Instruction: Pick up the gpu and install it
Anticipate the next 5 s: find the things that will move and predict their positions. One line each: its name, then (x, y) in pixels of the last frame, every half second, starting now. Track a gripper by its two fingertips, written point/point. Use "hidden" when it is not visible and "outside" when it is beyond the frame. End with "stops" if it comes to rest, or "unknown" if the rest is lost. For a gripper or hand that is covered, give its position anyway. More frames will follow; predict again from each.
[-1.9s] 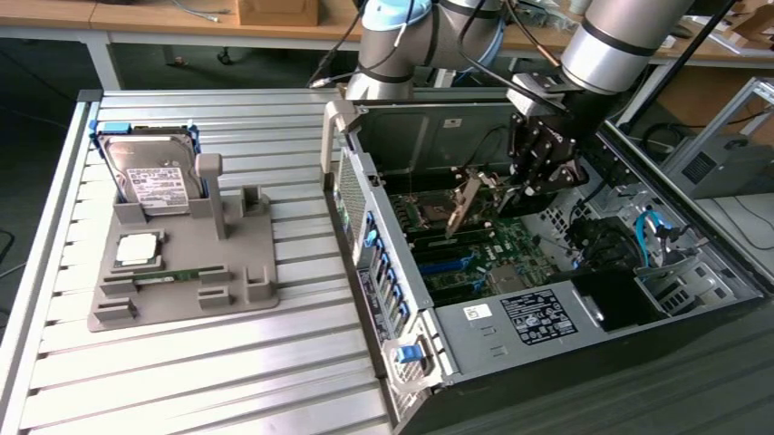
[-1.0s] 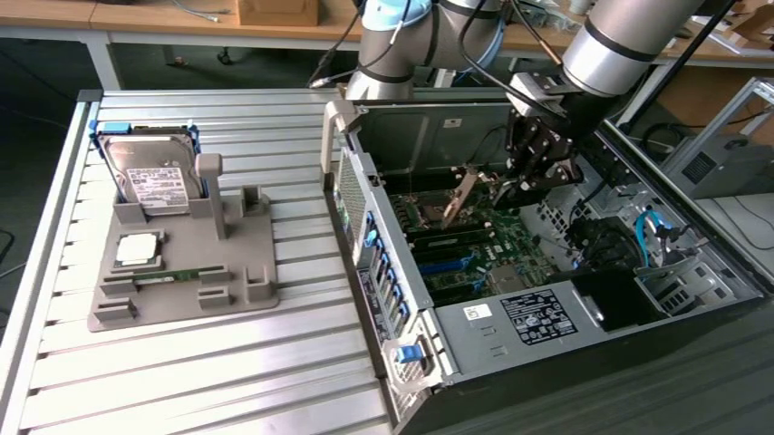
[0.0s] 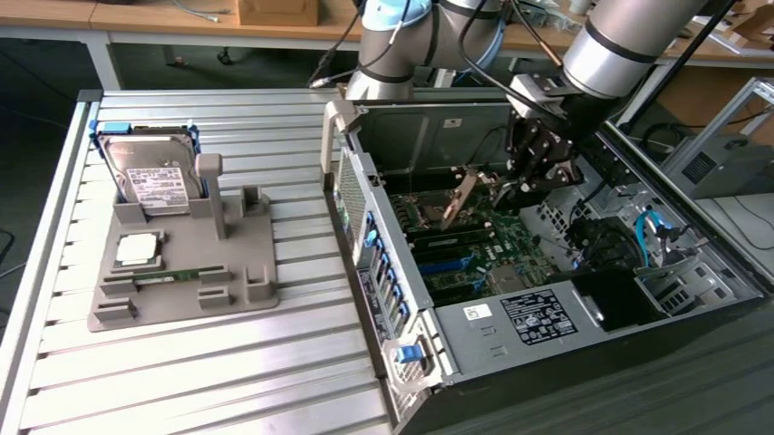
graphics card: (501, 191) (499, 192) (496, 193) (492, 194) (489, 195) (486, 196) (485, 197) (484, 198) (482, 199) stops
gripper: (507, 186)/(513, 195) (507, 187)/(513, 196) (506, 187)/(511, 197) (500, 189)/(506, 198) (498, 190)/(503, 200) (496, 191)/(502, 201) (495, 192)/(501, 202) (494, 194)/(500, 203) (492, 195)/(498, 205) stops

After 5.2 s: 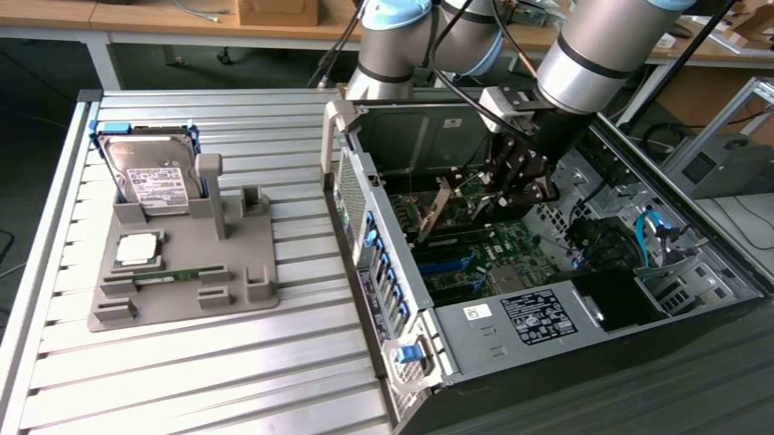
graphics card: (476, 204) (476, 206) (478, 209) (479, 212) (479, 212) (478, 214) (477, 216) (475, 218) (474, 220) stops
gripper: (487, 199)/(492, 209) (487, 201)/(492, 211) (489, 205)/(494, 215) (489, 208)/(495, 218) (490, 209)/(495, 219) (489, 210)/(495, 221) (488, 212)/(494, 222) (487, 213)/(492, 224) (485, 215)/(491, 226) (484, 217)/(489, 228) (481, 220)/(486, 230)

